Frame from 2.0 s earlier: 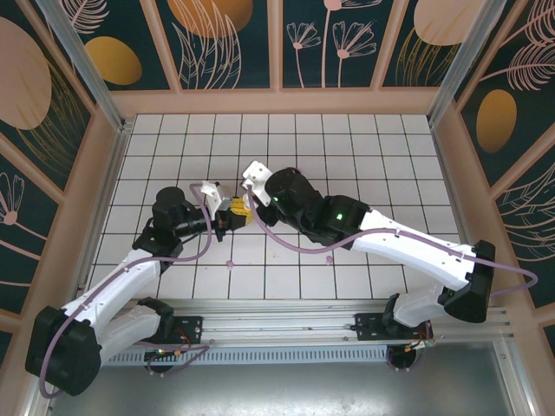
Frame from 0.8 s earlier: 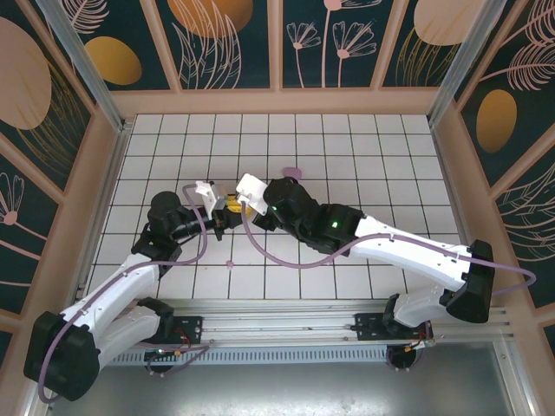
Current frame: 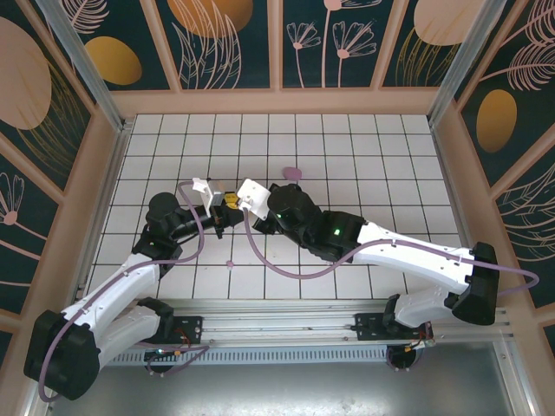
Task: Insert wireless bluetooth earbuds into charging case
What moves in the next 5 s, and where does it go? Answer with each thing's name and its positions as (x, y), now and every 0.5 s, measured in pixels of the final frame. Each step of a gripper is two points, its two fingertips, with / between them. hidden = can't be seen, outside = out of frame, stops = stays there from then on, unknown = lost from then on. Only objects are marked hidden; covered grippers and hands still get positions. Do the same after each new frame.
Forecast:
robot's right gripper: (249, 193)/(249, 192) (249, 193)/(249, 192) (247, 192)/(247, 192) (244, 196)/(244, 195) (243, 201)/(244, 199) (243, 206)/(245, 199) (243, 210)/(245, 200) (243, 209)/(246, 197) (245, 205)/(250, 192) stops

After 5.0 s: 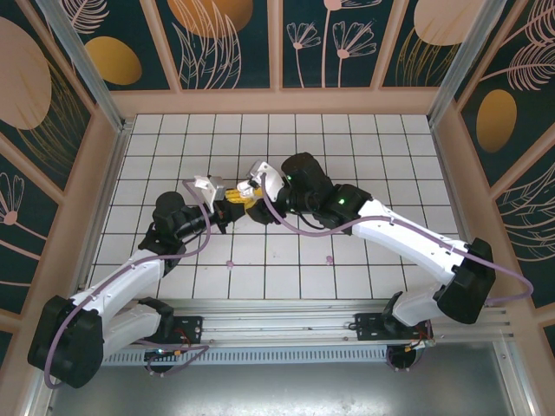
robot's right gripper: (245, 204)/(252, 190) (254, 193)/(263, 180) (255, 172)/(264, 171) (247, 184)/(256, 186) (247, 186)/(256, 188) (246, 185)/(253, 187) (244, 185)/(250, 186) (245, 187)/(245, 187) (245, 187)/(245, 187) (245, 187)/(245, 187) (248, 192)/(248, 192)

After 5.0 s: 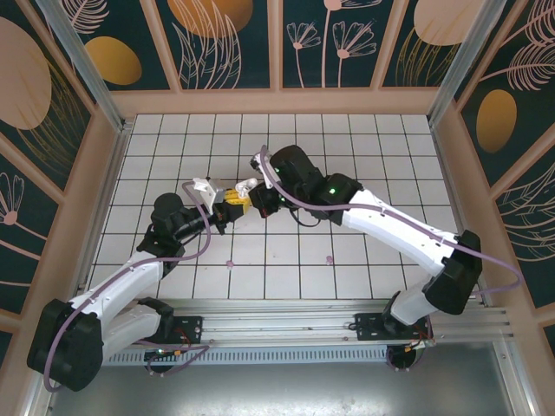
robot's right gripper: (248, 193)/(248, 192) (249, 199)/(249, 199) (251, 197)/(252, 196) (249, 196)/(250, 195) (249, 198)/(251, 196) (247, 201)/(251, 195) (251, 166)/(266, 156) (247, 169)/(256, 168) (246, 179)/(251, 178) (258, 180)/(264, 176) (287, 185)/(300, 187)

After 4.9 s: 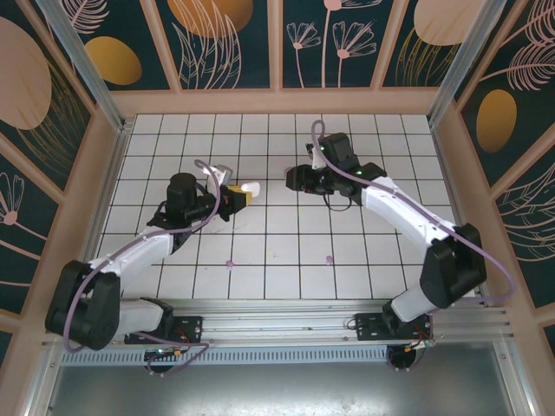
white earbud charging case: (250, 189) (237, 198) (229, 203) hidden hidden hidden hidden hidden hidden hidden hidden
robot's left gripper: (247, 191)/(249, 192) (236, 200)/(238, 200) (226, 204)/(233, 202) (208, 197)/(225, 195) (231, 196)/(251, 199) (230, 198)/(252, 204) (230, 197)/(251, 203) (238, 184)/(257, 198) (246, 180)/(263, 198) (256, 180)/(270, 200) (262, 185)/(273, 207)
robot's right gripper: (286, 179)/(297, 179) (286, 200)/(303, 201) (284, 186)/(304, 188) (284, 175)/(306, 177) (282, 171)/(303, 172) (285, 172)/(300, 172) (287, 174)/(302, 174) (283, 165)/(299, 164) (265, 180)/(282, 176) (268, 188)/(285, 185) (265, 191)/(282, 188)

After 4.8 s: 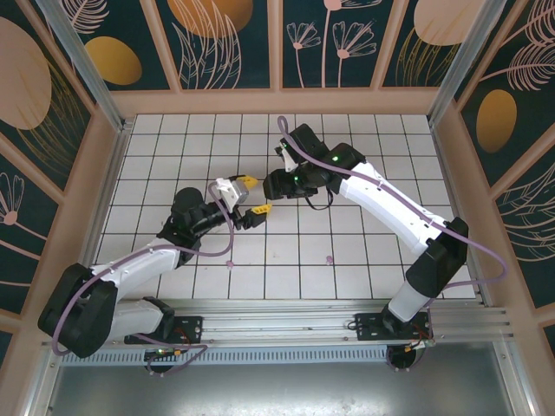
robot's left gripper: (259, 183)/(272, 204) (269, 188)/(277, 207) (272, 188)/(277, 202) (274, 189)/(278, 198) (275, 188)/(277, 196) (264, 183)/(266, 189) stops
robot's right gripper: (266, 190)/(283, 187) (264, 191)/(281, 188) (265, 193)/(281, 190) (266, 192)/(282, 189) (264, 180)/(283, 176) (280, 176)/(300, 165) (267, 185)/(285, 169) (271, 197)/(288, 179) (272, 189)/(290, 173) (280, 174)/(299, 161) (284, 169)/(304, 161)

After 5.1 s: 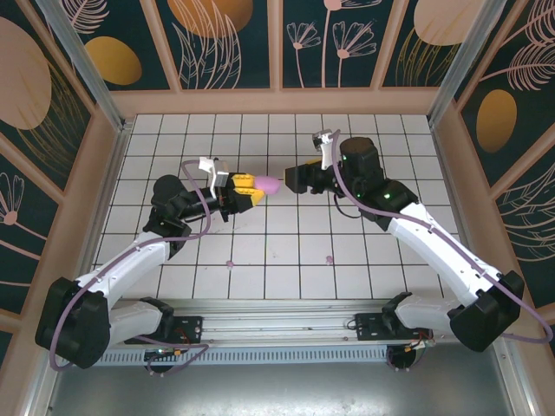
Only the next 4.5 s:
purple earbud charging case: (266, 185) (266, 185) (265, 183) (266, 180) (266, 182) (268, 181) (267, 185) (226, 167) (208, 172) (193, 176)
robot's left gripper: (260, 182)/(262, 189) (260, 183)/(262, 189) (259, 182)/(261, 188) (260, 184)/(262, 190) (260, 183)/(262, 189) (261, 184)/(263, 190) (261, 184)/(263, 189) (220, 168)/(226, 171) (189, 175)/(197, 176) (185, 180)/(193, 181)
robot's right gripper: (284, 169)/(304, 160) (277, 189)/(292, 173) (270, 186)/(285, 170) (270, 172)/(287, 161) (270, 175)/(287, 165) (271, 172)/(288, 162) (269, 167)/(287, 159) (265, 206)/(281, 204) (226, 247)/(235, 243) (221, 262)/(230, 255)

